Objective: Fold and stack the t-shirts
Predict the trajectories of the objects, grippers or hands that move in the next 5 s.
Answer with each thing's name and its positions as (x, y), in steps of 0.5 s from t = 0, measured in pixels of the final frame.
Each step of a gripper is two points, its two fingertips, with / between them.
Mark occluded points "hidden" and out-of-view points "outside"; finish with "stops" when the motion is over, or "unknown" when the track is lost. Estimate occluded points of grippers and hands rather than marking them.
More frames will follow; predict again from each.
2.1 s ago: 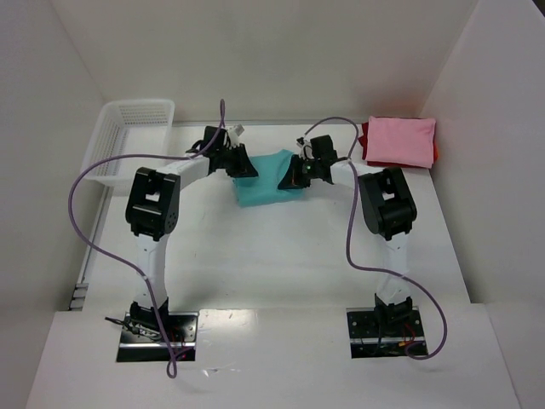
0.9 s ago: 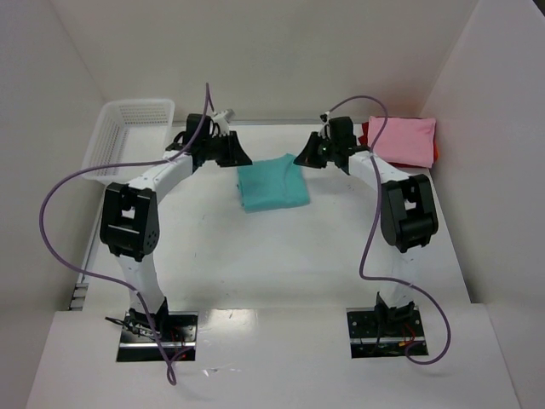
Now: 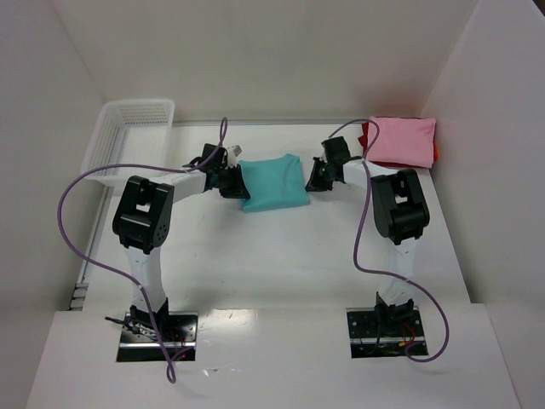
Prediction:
teal folded t-shirt: (273, 183) (273, 183) (273, 183) (273, 183) (273, 183) (273, 183) (273, 183) (269, 184) (266, 182) (277, 173) (312, 152)
robot's left gripper: (248, 197)/(249, 197) (248, 194)/(249, 194) (248, 194)/(249, 194) (247, 196)/(249, 195) (241, 194)/(252, 193) (228, 175)/(250, 173) (224, 176)/(247, 174) (221, 178)/(245, 175) (220, 179)/(243, 176) (217, 179)/(241, 177) (215, 176)/(240, 175)
robot's right gripper: (306, 190)/(306, 190) (305, 167)/(305, 167) (293, 198)/(293, 198) (298, 202)/(298, 202) (303, 177)/(319, 183) (296, 171)/(313, 177) (291, 176)/(305, 182) (282, 178)/(294, 183) (287, 185)/(287, 185) (292, 165)/(292, 165) (330, 141)/(330, 141)

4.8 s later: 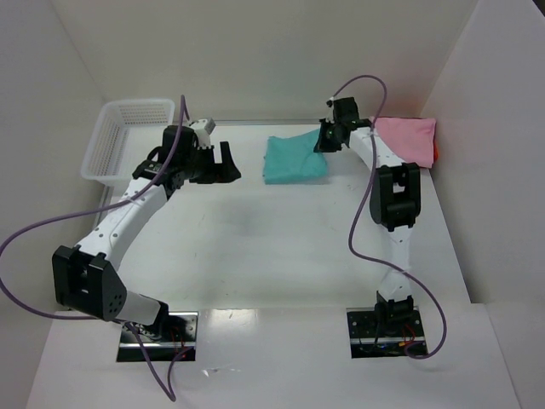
teal folded t-shirt: (295, 158) (344, 140) (389, 127) (395, 123) (403, 126) (405, 133) stops
robot's left gripper: (216, 176)/(240, 175) (215, 182)/(239, 182) (219, 188)/(242, 187) (221, 188)/(244, 186) (221, 188)/(245, 187) (221, 189)/(245, 187) (223, 186)/(246, 185) (216, 178)/(239, 180) (217, 179)/(240, 180) (219, 180)/(241, 181) (213, 177)/(236, 181)
robot's right gripper: (316, 150)/(316, 150) (361, 125)/(361, 125) (410, 115)/(410, 115) (418, 113)/(418, 113) (431, 121)/(431, 121) (422, 128)/(439, 133) (407, 105)/(434, 115) (378, 121)/(401, 131) (384, 118)/(407, 128) (400, 122)/(423, 133) (394, 130)/(417, 140)

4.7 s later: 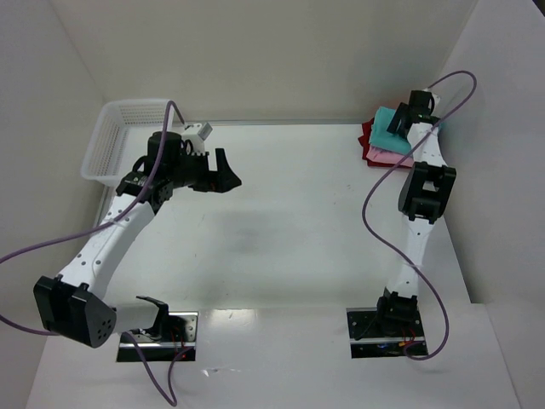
teal folded t-shirt: (405, 134) (405, 134) (405, 134) (405, 135) (405, 135) (405, 135) (405, 135) (404, 138) (402, 142) stops
robot's left gripper: (218, 180)/(241, 182) (210, 178)/(233, 183) (198, 172)/(223, 180) (199, 181)/(224, 188) (201, 178)/(227, 184) (208, 175)/(233, 178) stops
robot's right gripper: (395, 133)/(418, 142) (398, 114)/(422, 126) (411, 113)/(440, 128) (395, 152)/(421, 168) (398, 136)/(414, 146) (402, 149)/(402, 149) (398, 165)/(398, 165) (409, 119)/(409, 119) (393, 161)/(393, 161) (407, 126)/(407, 126) (398, 133)/(398, 133)

